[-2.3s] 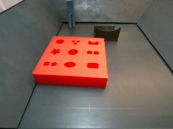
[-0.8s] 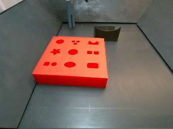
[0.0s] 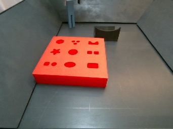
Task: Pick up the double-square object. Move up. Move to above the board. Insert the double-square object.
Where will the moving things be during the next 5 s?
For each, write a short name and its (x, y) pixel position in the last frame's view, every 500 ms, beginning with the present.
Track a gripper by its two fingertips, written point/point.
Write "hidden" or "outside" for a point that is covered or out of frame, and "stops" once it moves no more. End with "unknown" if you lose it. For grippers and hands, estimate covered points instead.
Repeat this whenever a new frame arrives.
blue double-square peg: (71, 14) (71, 14) (71, 14) (71, 13) (71, 13) (71, 10) (71, 6) (69, 3) hidden hidden hidden
gripper: (79, 4)/(67, 6) (78, 6)/(67, 8) (77, 9)/(66, 11) (74, 9)/(69, 10) (74, 8)/(69, 9) (73, 5)/(68, 6) outside outside outside outside outside

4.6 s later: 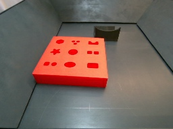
blue double-square peg: hidden hidden hidden (73, 1) (77, 2) (81, 6) (90, 14) (96, 19) (97, 25) (95, 30) (96, 34)
gripper: outside outside outside outside outside outside (100, 1)/(86, 0) (106, 16)/(93, 15) (103, 23)/(91, 22) (102, 27)/(90, 26) (102, 30)/(91, 29)

